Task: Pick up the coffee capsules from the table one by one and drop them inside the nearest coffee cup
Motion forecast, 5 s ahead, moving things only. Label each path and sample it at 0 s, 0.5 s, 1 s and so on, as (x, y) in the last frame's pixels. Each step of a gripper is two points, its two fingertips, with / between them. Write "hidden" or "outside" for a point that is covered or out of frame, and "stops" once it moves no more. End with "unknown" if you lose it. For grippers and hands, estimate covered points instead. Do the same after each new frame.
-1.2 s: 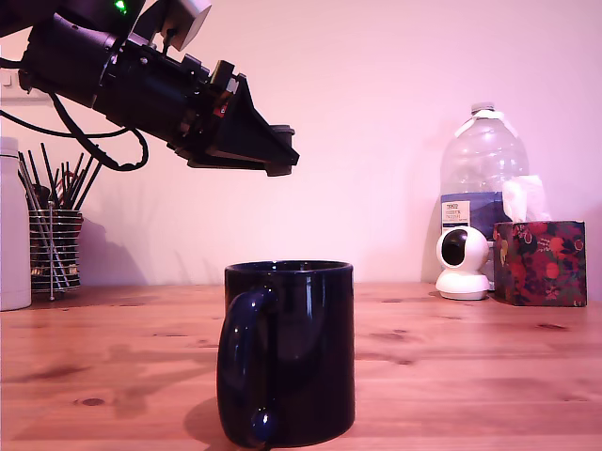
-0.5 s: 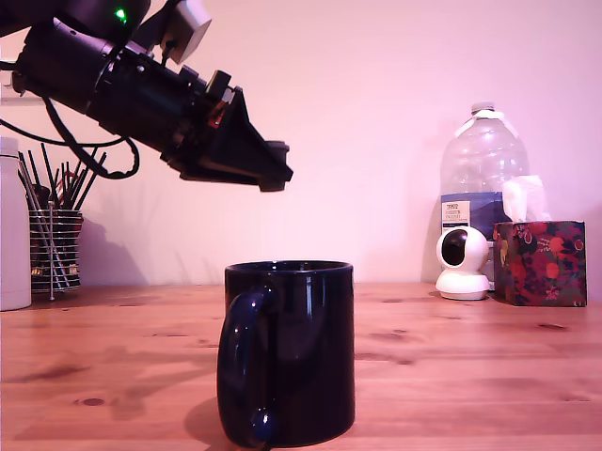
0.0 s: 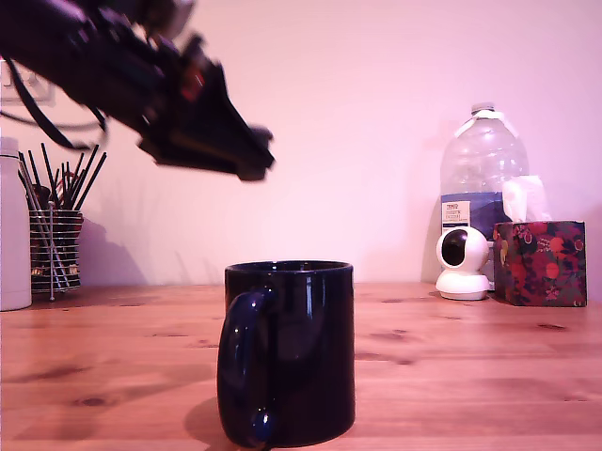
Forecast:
dark coffee capsule: (253, 153) (234, 165) (239, 182) (243, 176) (257, 162) (279, 201) (291, 245) (291, 259) hidden hidden hidden
gripper: (263, 175)/(275, 167) (242, 177)/(253, 166) (241, 208)/(254, 200) (245, 202)/(259, 195) (259, 183)/(274, 176) (286, 223)/(303, 220) (289, 276)/(306, 278) (291, 277)/(309, 279) (282, 260)/(327, 260) (288, 226)/(314, 223) (210, 182)/(211, 181)

